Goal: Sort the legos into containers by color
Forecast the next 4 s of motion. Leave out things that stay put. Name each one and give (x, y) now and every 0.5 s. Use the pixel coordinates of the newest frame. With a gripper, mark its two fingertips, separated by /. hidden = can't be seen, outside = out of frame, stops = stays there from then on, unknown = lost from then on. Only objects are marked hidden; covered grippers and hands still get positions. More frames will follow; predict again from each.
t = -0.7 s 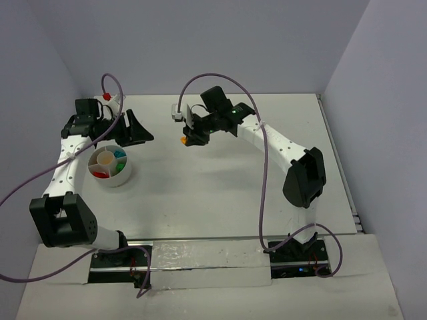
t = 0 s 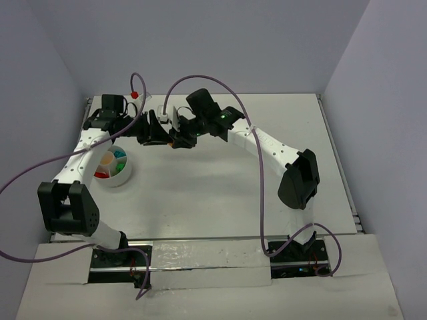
small orange lego: (171, 143) hidden (144, 143) (105, 146) (105, 154) (107, 161) hidden hidden hidden
robot's left gripper: (168, 142)/(173, 139) (171, 140)/(171, 140) (134, 131)/(134, 131) (101, 143)/(102, 142) (102, 148)/(102, 148) (96, 152)/(111, 150) (121, 109)/(142, 113) (151, 116)/(169, 117) (153, 115)/(172, 117)
robot's right gripper: (172, 147)/(173, 142) (172, 149)/(173, 139) (189, 152)/(195, 132) (202, 146)/(210, 127) (204, 144)/(213, 126) (209, 142)/(219, 124) (231, 122)/(246, 110) (241, 127)/(258, 120) (240, 126)/(257, 122)

